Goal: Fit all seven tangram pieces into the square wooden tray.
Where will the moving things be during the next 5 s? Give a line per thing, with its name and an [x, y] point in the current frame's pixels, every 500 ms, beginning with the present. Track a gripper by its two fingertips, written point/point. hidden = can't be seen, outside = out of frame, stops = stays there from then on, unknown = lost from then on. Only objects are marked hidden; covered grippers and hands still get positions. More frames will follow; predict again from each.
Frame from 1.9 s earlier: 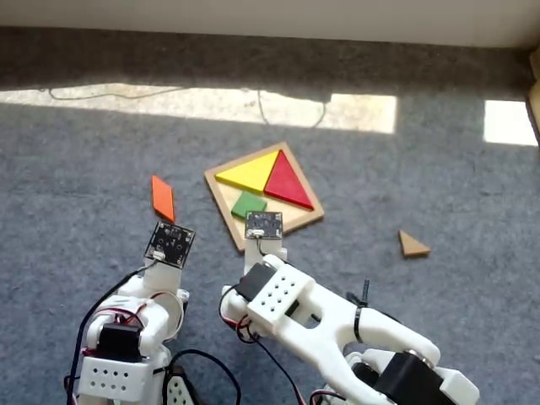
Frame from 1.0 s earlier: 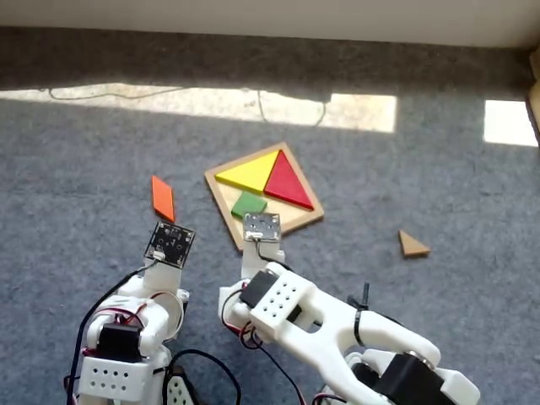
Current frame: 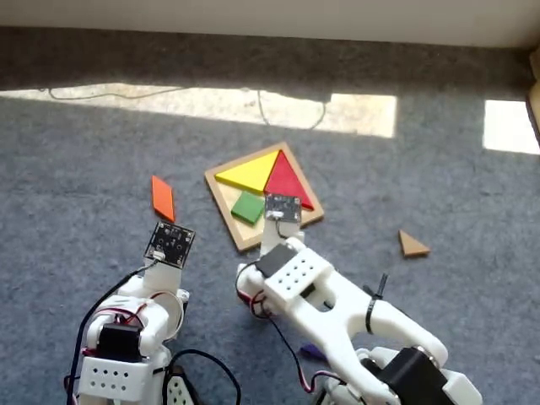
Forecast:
right gripper: [283, 279]/[266, 277] [269, 238]/[252, 238] [254, 207]/[237, 210] [244, 194]/[227, 199] [238, 189]/[221, 194] [286, 201]/[262, 204] [346, 214]/[315, 215] [406, 228]/[367, 226] [418, 248]/[380, 233] [417, 258]/[388, 234] [416, 256]/[393, 231]

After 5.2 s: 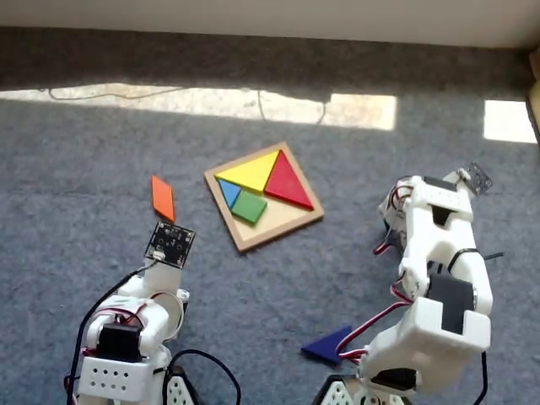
right gripper: [413, 256]/[391, 231] [418, 256]/[401, 235] [425, 248]/[405, 232] [440, 230]/[409, 222] [435, 235]/[407, 250] [432, 247]/[407, 269] [433, 244]/[411, 263] [434, 245]/[415, 262] [434, 248]/[419, 262] [428, 256]/[413, 269] [409, 244]/[394, 256]

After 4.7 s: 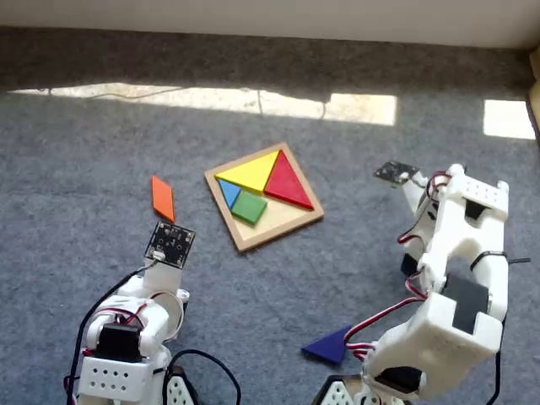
right gripper: [425, 259]/[411, 273] [397, 235]/[382, 245] [340, 218]/[322, 221] [301, 209]/[284, 205] [287, 211]/[272, 200] [286, 211]/[270, 202] [287, 209]/[269, 205] [285, 209]/[265, 205] [287, 204]/[259, 200] [312, 215]/[276, 209] [362, 254]/[325, 245]

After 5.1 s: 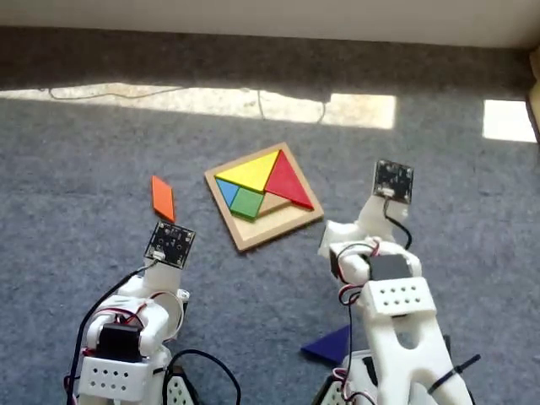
orange parallelogram: [163, 199] [163, 199] [163, 199] [163, 199] [163, 199] [163, 199] [163, 199] [163, 199] [163, 199] [162, 204] [164, 223]
left gripper: [162, 304]/[170, 306] [162, 304]/[170, 306] [162, 304]/[170, 306] [148, 290]/[160, 293] [115, 256]/[147, 278] [110, 230]/[154, 251] [125, 214]/[168, 224] [135, 204]/[174, 212] [143, 198]/[175, 206] [152, 201]/[172, 207] [155, 217]/[176, 227]
right gripper: [372, 262]/[334, 252] [378, 275]/[341, 254] [384, 289]/[349, 255] [383, 297]/[352, 271] [382, 298]/[352, 275] [385, 298]/[354, 274] stops

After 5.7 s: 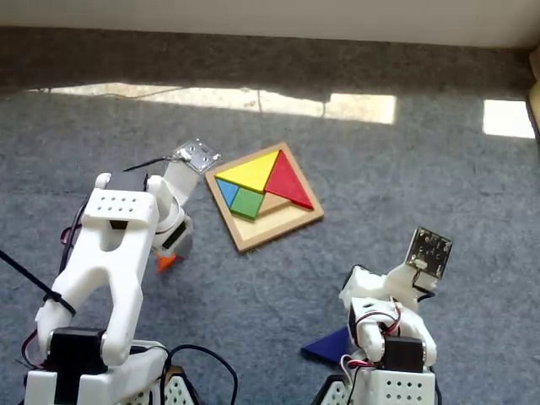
orange parallelogram: [167, 248] [166, 249] [167, 240] [161, 241] [163, 237] [184, 222] [230, 213] [257, 215] [277, 219] stops
left gripper: [159, 240]/[182, 255] [159, 238]/[184, 255] [161, 223]/[185, 248] [155, 216]/[177, 240] [158, 227]/[175, 247] [178, 214]/[195, 234] [225, 205]/[241, 226] [252, 205]/[268, 227] [273, 208]/[289, 230] [270, 205]/[281, 220] [268, 201]/[276, 210]

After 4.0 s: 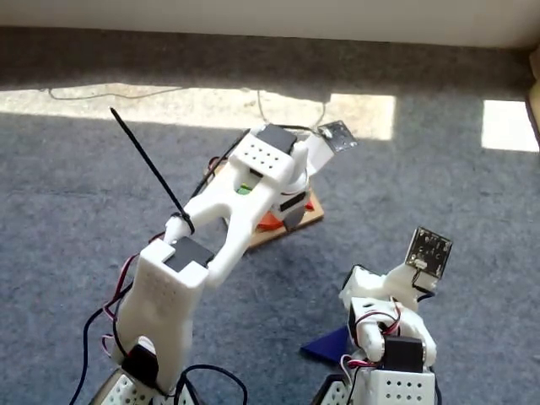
left gripper: [273, 208]/[289, 230] [270, 205]/[281, 220] [268, 201]/[276, 210] [273, 195]/[281, 204] [268, 217]/[275, 226] [275, 211]/[283, 220] [281, 211]/[290, 220] [282, 238]/[293, 250] [303, 285]/[318, 307] [311, 307]/[326, 331] [299, 291]/[310, 307]
right gripper: [389, 298]/[358, 273] [389, 298]/[358, 273] [389, 298]/[358, 273] [389, 298]/[358, 273] [389, 298]/[358, 273] [389, 298]/[358, 273] [402, 300]/[376, 269] [434, 307]/[420, 260] stops

